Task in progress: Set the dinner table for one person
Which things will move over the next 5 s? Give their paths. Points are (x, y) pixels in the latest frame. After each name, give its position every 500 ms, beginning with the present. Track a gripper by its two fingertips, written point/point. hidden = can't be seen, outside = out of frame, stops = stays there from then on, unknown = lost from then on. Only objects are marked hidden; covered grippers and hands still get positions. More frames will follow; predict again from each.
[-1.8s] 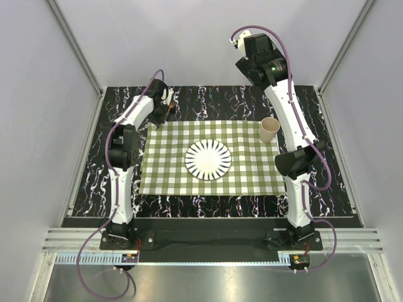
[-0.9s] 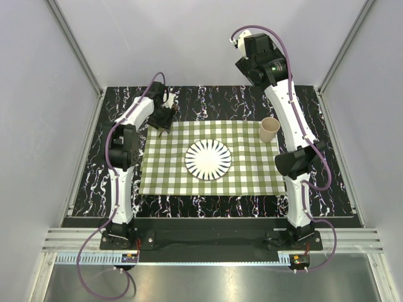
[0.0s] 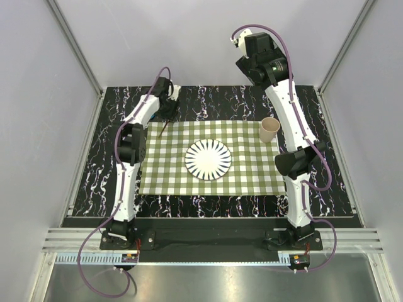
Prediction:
copper fork: (168, 121) (168, 121) (168, 121) (162, 118) (159, 136) (160, 146) (162, 154) (164, 155) (166, 156) stops
robot's left gripper: (165, 119)/(174, 121) (168, 120)/(171, 121) (169, 120)/(169, 120) (163, 118)/(163, 118) (161, 135)/(161, 135) (161, 146)/(161, 146) (164, 153)/(164, 153) (166, 155)/(166, 155) (169, 156)/(169, 156) stops
robot's right gripper: (260, 73)/(278, 58) (260, 72)/(278, 57) (259, 73)/(278, 58) (257, 84)/(274, 68) (252, 103)/(265, 87) (250, 102)/(264, 86) stops

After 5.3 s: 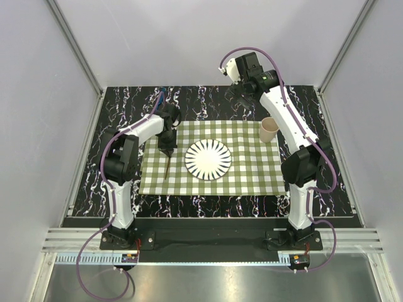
robot's left gripper: (171, 156)/(171, 156) (172, 155)/(172, 155) (173, 153)/(173, 153) (169, 155)/(177, 154) (164, 139)/(177, 139) (152, 118)/(160, 119) (147, 110)/(155, 112) (146, 109)/(154, 111) (148, 116)/(155, 118) (149, 116)/(156, 118) (150, 113)/(158, 115)

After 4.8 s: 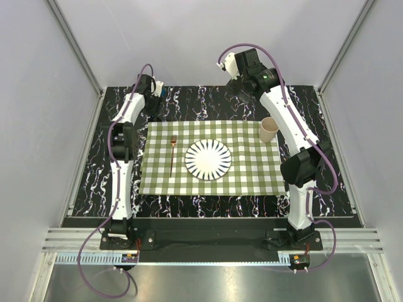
blue knife: (158, 103) (160, 103) (161, 103) (169, 105) (179, 107) (188, 108) stops
robot's left gripper: (150, 115)/(157, 117) (154, 113)/(155, 113) (155, 113)/(156, 113) (163, 115)/(164, 116) (178, 119)/(179, 120) (176, 116)/(181, 120) (169, 110)/(182, 120) (151, 102)/(165, 111) (152, 101)/(165, 111) (151, 100)/(163, 112) (158, 103)/(168, 115)

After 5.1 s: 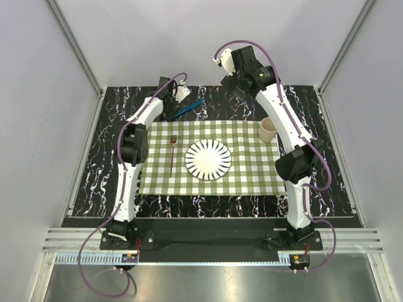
robot's left gripper: (160, 104)/(171, 116) (164, 106)/(174, 118) (167, 108)/(178, 119) (172, 103)/(183, 115) (164, 102)/(174, 113) (167, 105)/(177, 117) (172, 108)/(181, 121) (176, 109)/(185, 121) (170, 104)/(183, 115) (115, 69)/(136, 76) (98, 83)/(120, 91)
robot's right gripper: (242, 91)/(257, 74) (242, 91)/(257, 74) (242, 91)/(256, 74) (242, 95)/(256, 78) (242, 97)/(256, 80) (242, 97)/(256, 80) (242, 97)/(256, 80) (242, 97)/(256, 80) (239, 104)/(253, 88) (219, 106)/(234, 94) (202, 111)/(214, 102)

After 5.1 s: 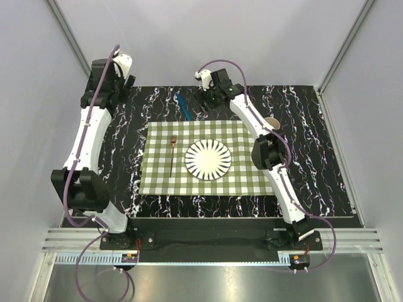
robot's left gripper: (98, 83)/(120, 92) (126, 85)/(142, 95) (165, 103)/(173, 109) (174, 99)/(178, 103) (176, 105)/(185, 105) (181, 114)/(189, 112) (184, 115)/(192, 114) (183, 116)/(191, 115) (186, 115)/(189, 115) (187, 115)/(188, 115) (184, 116)/(197, 117)
robot's right gripper: (200, 111)/(212, 102) (194, 109)/(206, 99) (227, 60)/(244, 47) (233, 64)/(250, 50) (229, 66)/(246, 50) (223, 66)/(240, 49) (222, 67)/(238, 50) (221, 63)/(238, 45) (219, 58)/(237, 40) stops

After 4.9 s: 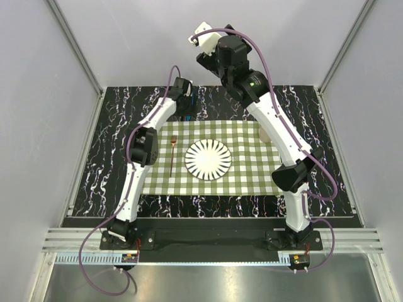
robot's left gripper: (183, 116)/(196, 116) (188, 117)/(198, 118) (191, 119)/(192, 120) (190, 119)/(190, 119) (187, 118)/(187, 118) (184, 113)/(192, 116) (186, 115)/(193, 118) (186, 118)/(194, 121) (189, 120)/(190, 120) stops
robot's right gripper: (219, 58)/(237, 40) (219, 58)/(237, 40) (220, 54)/(238, 36) (220, 54)/(239, 36) (220, 53)/(239, 35) (221, 53)/(240, 35) (221, 53)/(240, 35) (222, 51)/(241, 33) (222, 50)/(242, 31) stops

